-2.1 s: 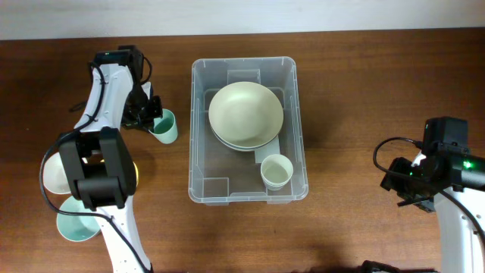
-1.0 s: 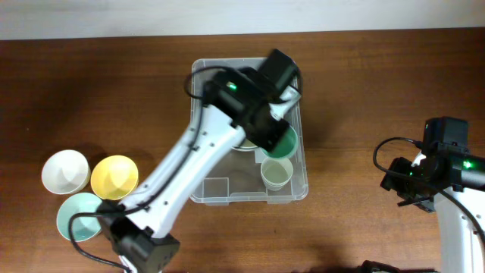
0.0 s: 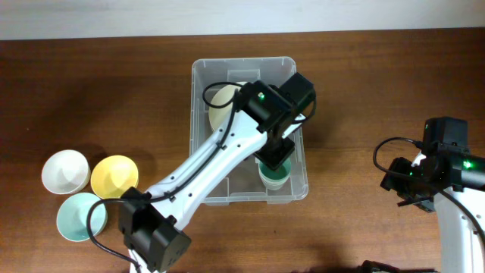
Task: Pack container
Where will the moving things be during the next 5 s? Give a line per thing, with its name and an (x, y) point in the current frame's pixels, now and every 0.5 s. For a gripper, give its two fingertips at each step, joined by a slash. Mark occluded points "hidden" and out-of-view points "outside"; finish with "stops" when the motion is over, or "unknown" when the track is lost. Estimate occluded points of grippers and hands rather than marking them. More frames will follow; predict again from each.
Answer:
yellow bowl: (114, 177) (114, 177) (114, 177) (117, 172) (123, 160) (129, 148) (161, 146) (211, 153) (224, 161) (235, 172) (235, 172)
robot's left gripper: (253, 145)/(273, 161) (133, 115)/(165, 113) (96, 154)/(127, 140) (111, 168)/(140, 155) (124, 173)/(139, 167) (138, 155)/(138, 155) (193, 127)/(193, 127) (237, 159)/(237, 159) (239, 169)/(239, 169) (230, 162)/(242, 167) (104, 122)/(124, 116)

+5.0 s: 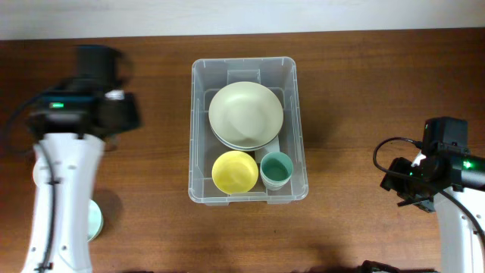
small white bowl: (58, 170) (58, 170) (59, 169) (65, 166) (120, 118) (217, 145) (225, 162) (230, 169) (234, 171) stops
robot's left gripper: (104, 122)/(124, 116) (66, 161)/(83, 149) (76, 172)/(91, 162) (87, 161)/(87, 161) (145, 110)/(145, 110) (234, 150)/(234, 150) (237, 171)/(237, 171) (227, 165)/(248, 175) (227, 165)/(248, 175) (169, 137)/(207, 139) (57, 185)/(86, 147)

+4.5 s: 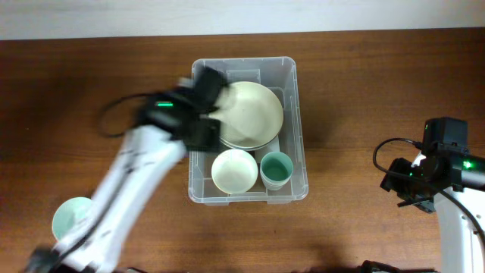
light teal bowl: (77, 221) (77, 221) (77, 221) (78, 218) (92, 190) (129, 129) hidden (233, 160) (234, 171) stops
robot's left gripper: (169, 137)/(207, 139) (57, 185)/(86, 147) (78, 225)/(97, 189) (94, 211)/(96, 208) (96, 170)/(96, 170) (183, 116)/(183, 116) (250, 156)/(250, 156) (241, 162)/(254, 170) (209, 127)/(232, 135) (94, 93)/(139, 84) (92, 97)/(137, 87)
robot's right gripper: (388, 183)/(412, 196) (388, 182)/(412, 196) (388, 182)/(412, 196) (388, 183)/(412, 196) (388, 183)/(412, 196) (388, 183)/(412, 196) (388, 182)/(412, 196) (388, 182)/(412, 196) (384, 172)/(411, 187) (327, 106)/(366, 108) (339, 108)/(380, 108)

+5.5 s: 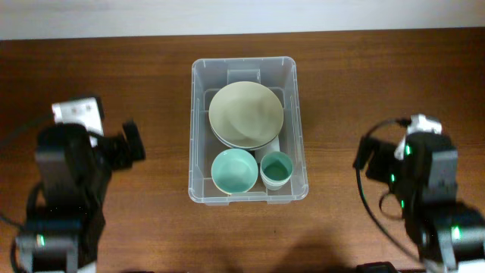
robot's left gripper: (81, 133)/(132, 124) (87, 168)/(138, 160) (87, 168)/(138, 160) (88, 168)/(138, 160) (88, 169)/(138, 160) (88, 169)/(138, 160) (88, 169)/(138, 161) (108, 175)/(152, 169) (109, 168)/(152, 162) (113, 177)/(155, 170) (116, 176)/(157, 170)
robot's right gripper: (363, 141)/(407, 154) (365, 181)/(406, 194) (364, 181)/(405, 194) (358, 167)/(399, 172) (346, 164)/(387, 166) stops

